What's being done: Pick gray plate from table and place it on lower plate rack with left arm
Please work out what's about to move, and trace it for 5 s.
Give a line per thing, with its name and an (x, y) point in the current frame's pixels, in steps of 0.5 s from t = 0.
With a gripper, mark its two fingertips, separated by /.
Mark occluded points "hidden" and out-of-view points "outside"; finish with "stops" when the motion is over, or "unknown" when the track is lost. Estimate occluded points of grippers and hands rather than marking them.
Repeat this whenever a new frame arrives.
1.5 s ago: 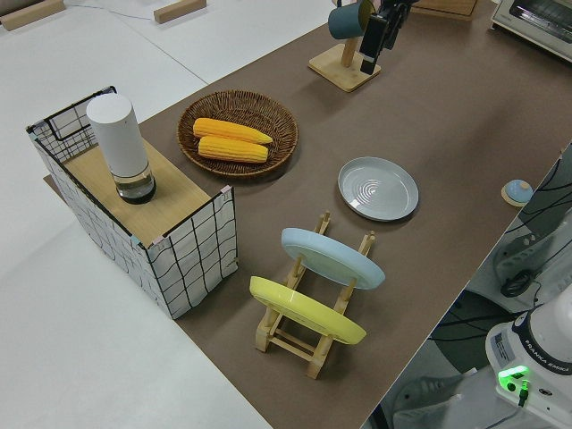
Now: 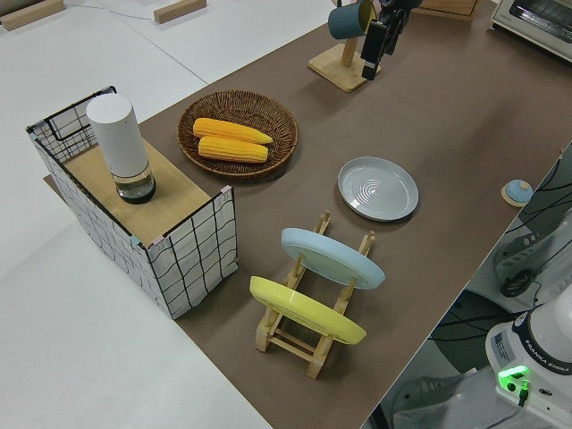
gray plate: (378, 189) (378, 189) (378, 189) (378, 189) (378, 188) (379, 188) (376, 181) (370, 175) (360, 173) (354, 176) (352, 187)
black robot gripper: (367, 79)/(389, 54) (356, 123)/(376, 101) (355, 164)/(374, 141) (357, 203)/(374, 180) (360, 214)/(371, 197) (364, 217)/(368, 209) (363, 210)/(366, 206) (358, 200)/(361, 196) (350, 193)/(352, 188) (348, 189)/(350, 184) (353, 190)/(355, 185)

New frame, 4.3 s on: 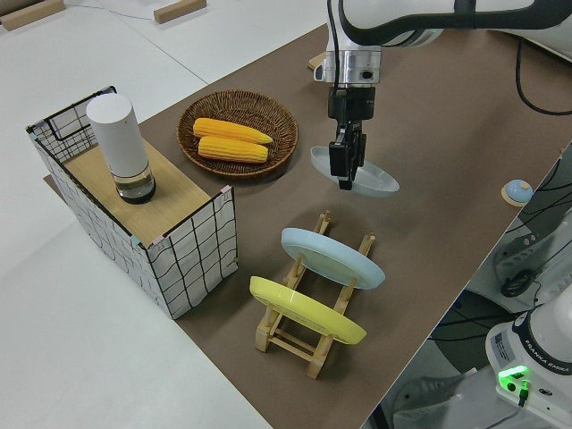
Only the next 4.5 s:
gray plate: (355, 172) (353, 182) (350, 192) (349, 201) (350, 208) (351, 214) (352, 219) stops
black robot gripper: (345, 189)/(348, 183) (350, 190)/(353, 184) (356, 190)/(358, 186) (360, 192)/(363, 186) (362, 193)/(369, 184) (364, 195)/(374, 181) (367, 183)/(381, 167) (375, 134)/(390, 119) (383, 84)/(399, 70) (388, 57)/(404, 45)

